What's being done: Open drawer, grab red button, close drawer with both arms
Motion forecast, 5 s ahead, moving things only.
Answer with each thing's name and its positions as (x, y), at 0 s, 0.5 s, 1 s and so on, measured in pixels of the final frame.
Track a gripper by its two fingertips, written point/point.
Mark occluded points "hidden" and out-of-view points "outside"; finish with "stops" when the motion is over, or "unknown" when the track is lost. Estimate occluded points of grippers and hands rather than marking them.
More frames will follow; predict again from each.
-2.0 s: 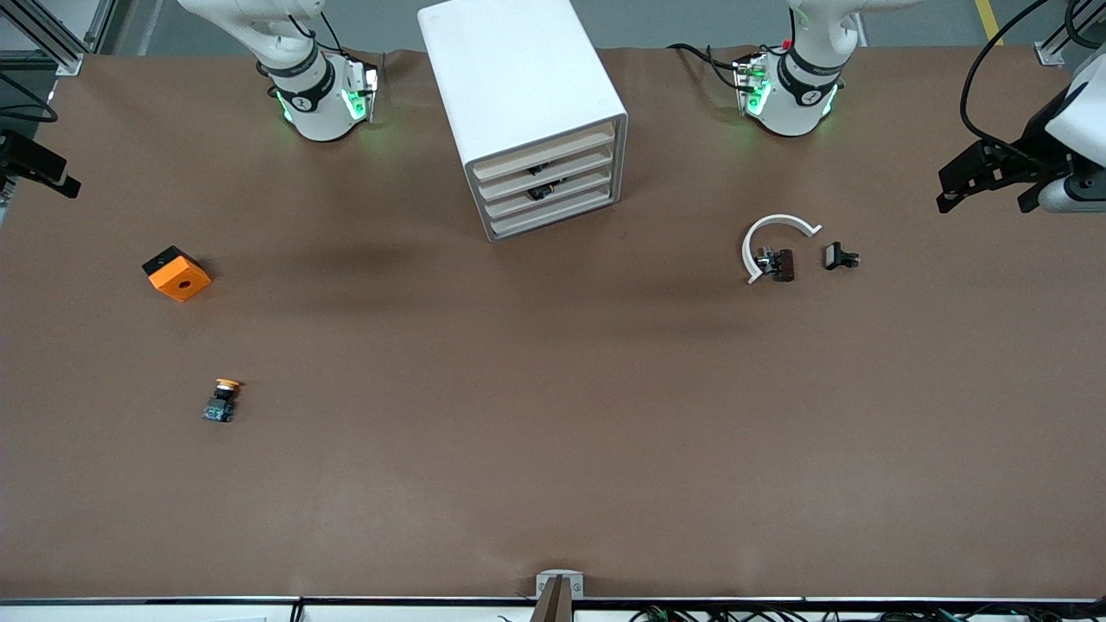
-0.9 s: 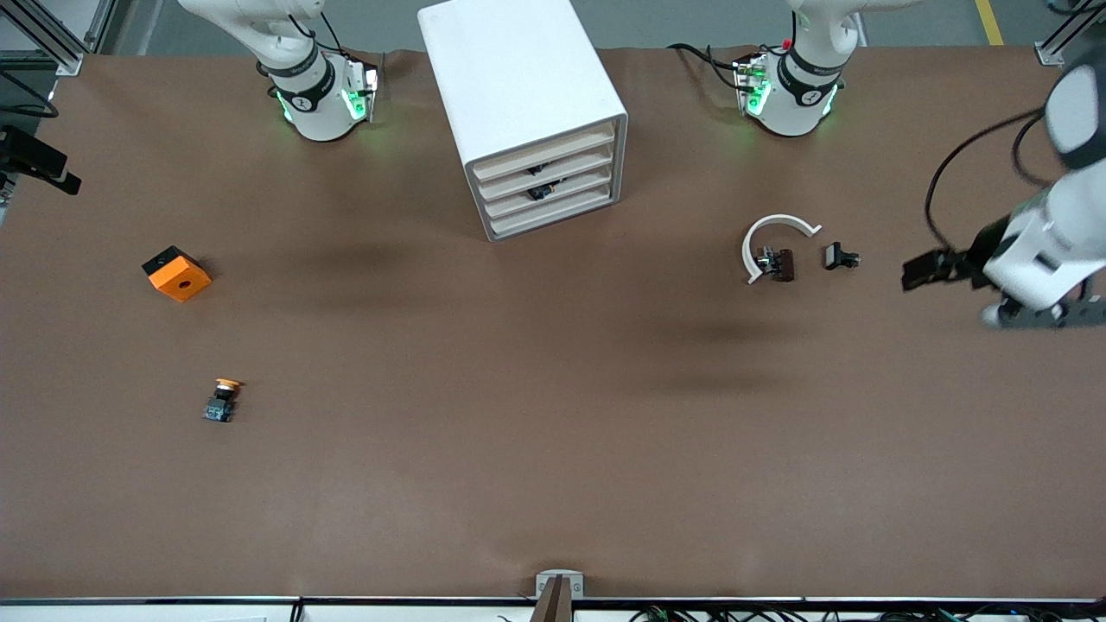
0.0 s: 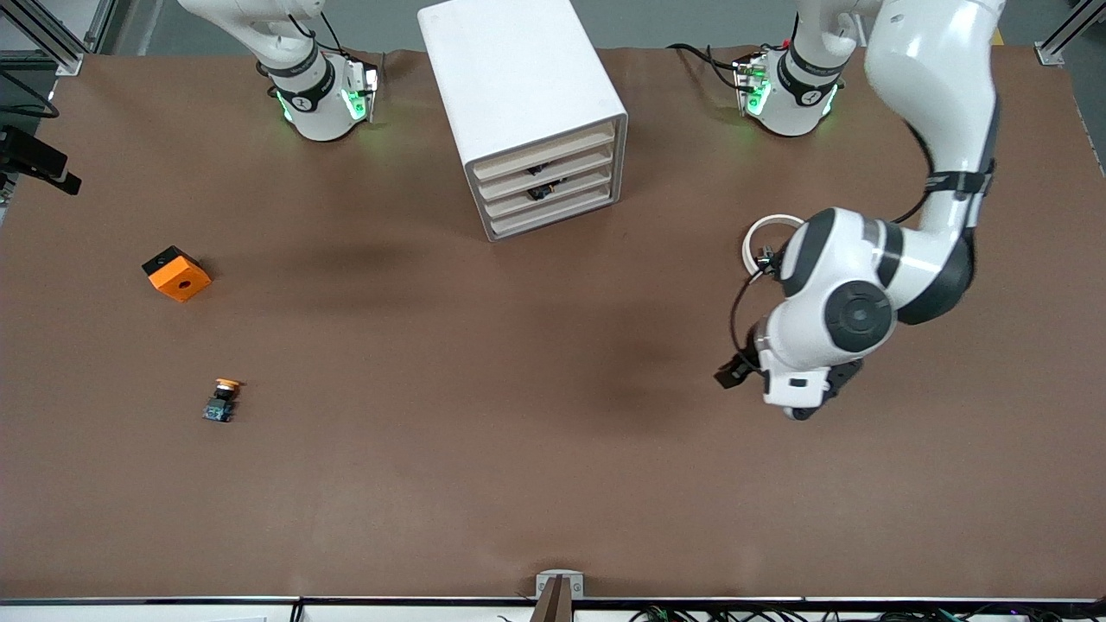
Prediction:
white drawer: (539, 145) (539, 145) (539, 145) (539, 145) (539, 145) (539, 145) (539, 145) (539, 145) (540, 147) (544, 157) (548, 168)
robot's left gripper: (727, 371)/(766, 337) (647, 346)/(670, 301) (633, 313)/(650, 265) (628, 273)/(638, 228) (621, 243)/(626, 206) (604, 209)/(607, 189) (600, 182)/(602, 164) (597, 165)/(599, 148) (594, 158)/(595, 149) (594, 160)/(595, 155) (605, 181)/(606, 176)

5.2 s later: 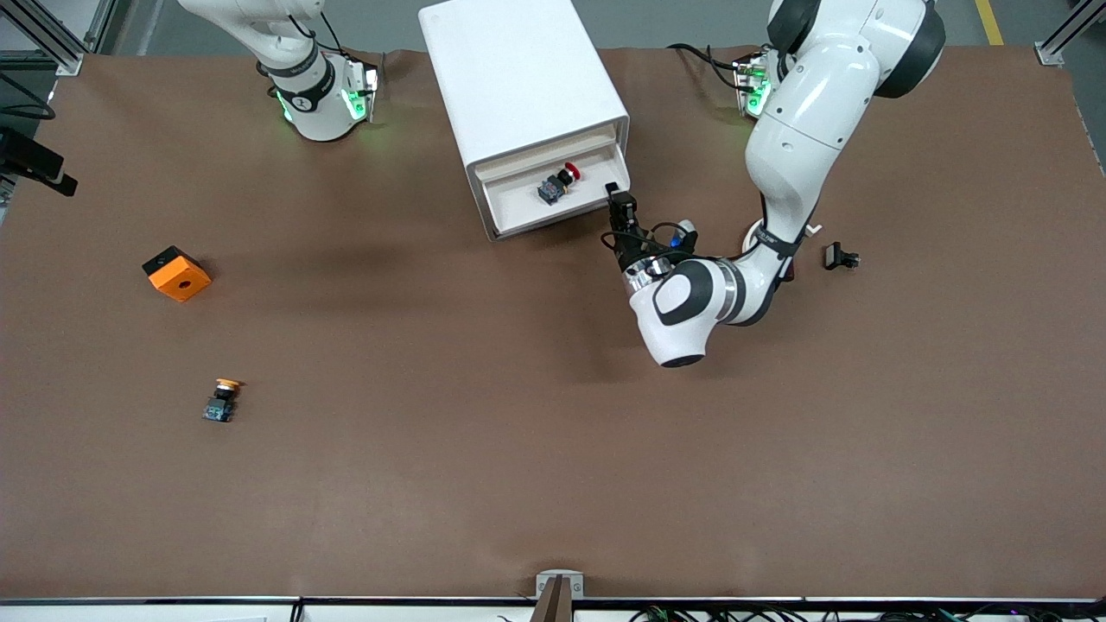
white drawer: (550, 173) (556, 192) stops
red push button: (556, 183) (567, 207) (569, 213) (569, 214) (569, 214) (569, 214) (569, 214) hidden hidden hidden hidden
robot's left gripper: (609, 188)/(609, 183) (619, 212)/(619, 207) (620, 221)/(620, 215) (619, 244)/(622, 216) (621, 263)/(632, 227) (651, 280)/(684, 244) (703, 344)/(740, 315) (783, 386)/(824, 360) (868, 372)/(922, 362) (922, 341)/(981, 338) (938, 327)/(997, 326)
robot's right gripper: (2, 185)/(72, 190) (35, 227)/(99, 232) (40, 250)/(102, 258) (131, 244)/(186, 269) (309, 201)/(360, 233) (441, 164)/(488, 197) (525, 179)/(568, 208) (531, 185)/(573, 213) (543, 198)/(584, 225) stops

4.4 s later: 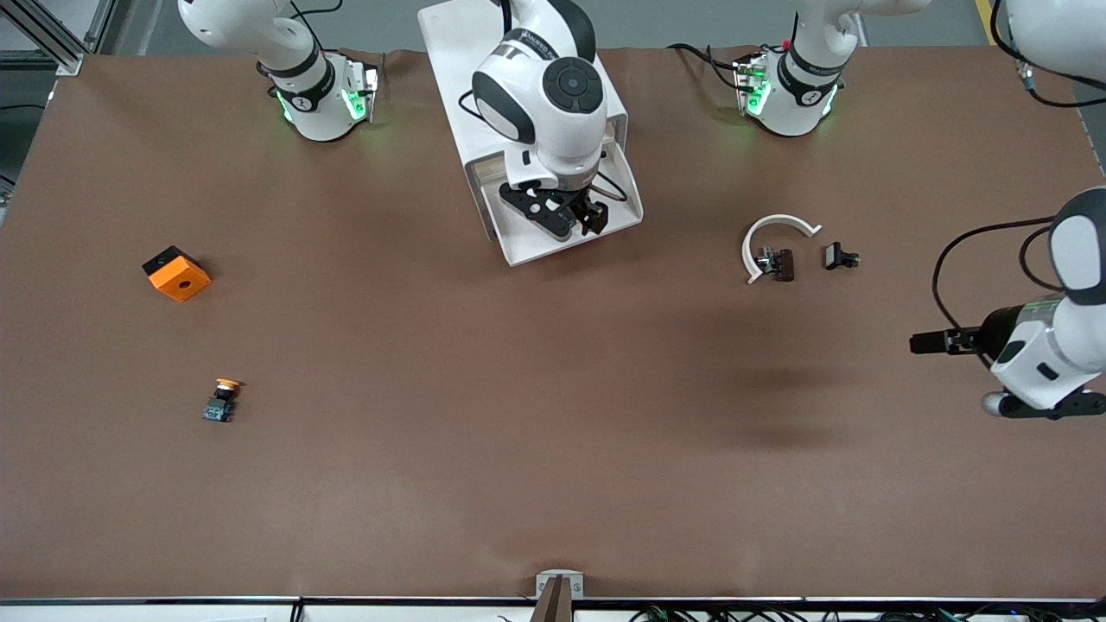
red push button: hidden hidden hidden hidden hidden hidden hidden hidden hidden (406, 304) (365, 338)
robot's left gripper: (914, 346)/(973, 343) (938, 326)/(997, 325) (940, 333)/(1003, 334) (970, 287)/(1044, 290) (957, 260)/(1034, 264) (946, 256)/(1024, 261) (944, 255)/(1021, 260) (942, 255)/(1019, 260) (940, 256)/(1016, 260) (904, 273)/(975, 279) (801, 327)/(864, 332)
robot's right gripper: (544, 202)/(584, 229) (544, 203)/(584, 230) (548, 210)/(586, 238) (549, 210)/(587, 237) (553, 210)/(592, 237) (548, 207)/(586, 235) (550, 209)/(581, 231) (557, 215)/(574, 227) (536, 207)/(554, 221) (441, 266)/(463, 279) (323, 378)/(345, 386)

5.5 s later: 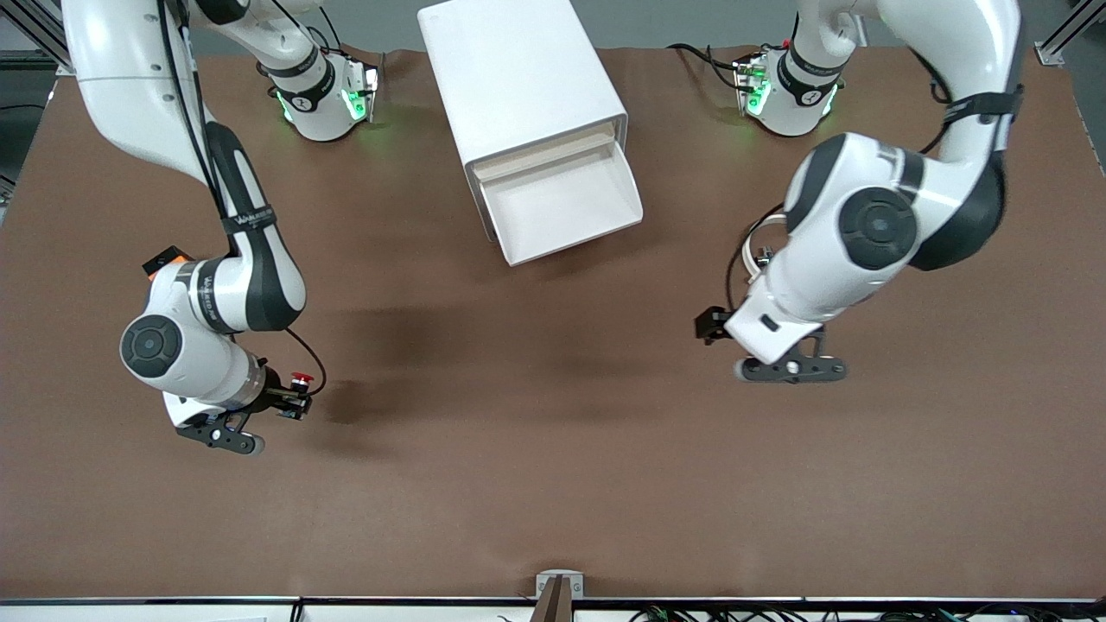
white drawer: (558, 199) (558, 199) (558, 199) (558, 199) (556, 192) (550, 175) (541, 150) stops
robot's left gripper: (704, 339)/(762, 339) (623, 321)/(678, 319) (583, 306)/(634, 303) (559, 279)/(608, 275) (538, 257)/(586, 254) (521, 239)/(567, 235) (500, 210)/(545, 204) (496, 204)/(540, 195) (497, 207)/(541, 197) (523, 254)/(567, 241) (597, 324)/(646, 306)
robot's right gripper: (281, 402)/(300, 408) (263, 403)/(283, 408) (259, 404)/(279, 409) (262, 406)/(285, 411) (241, 403)/(287, 412) (179, 354)/(234, 362) (63, 279)/(127, 284) (56, 259)/(119, 264) (48, 252)/(113, 257) (18, 235)/(87, 240) (11, 227)/(81, 233)

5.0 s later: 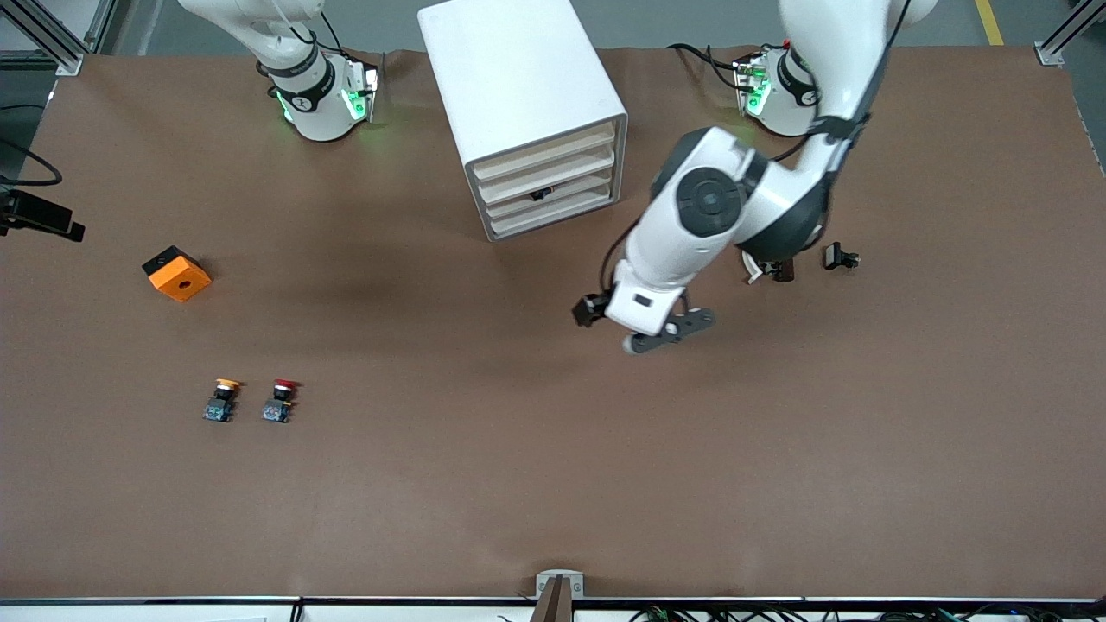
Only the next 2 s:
robot's left gripper: (588, 321)/(637, 304) (718, 322)/(774, 309) (828, 295)/(890, 290) (908, 274)/(972, 273) (958, 264)/(1029, 264)
robot's right gripper: (10, 228)/(80, 234) outside/(66, 226) (7, 201)/(77, 204) (6, 188)/(75, 191) outside/(69, 190)

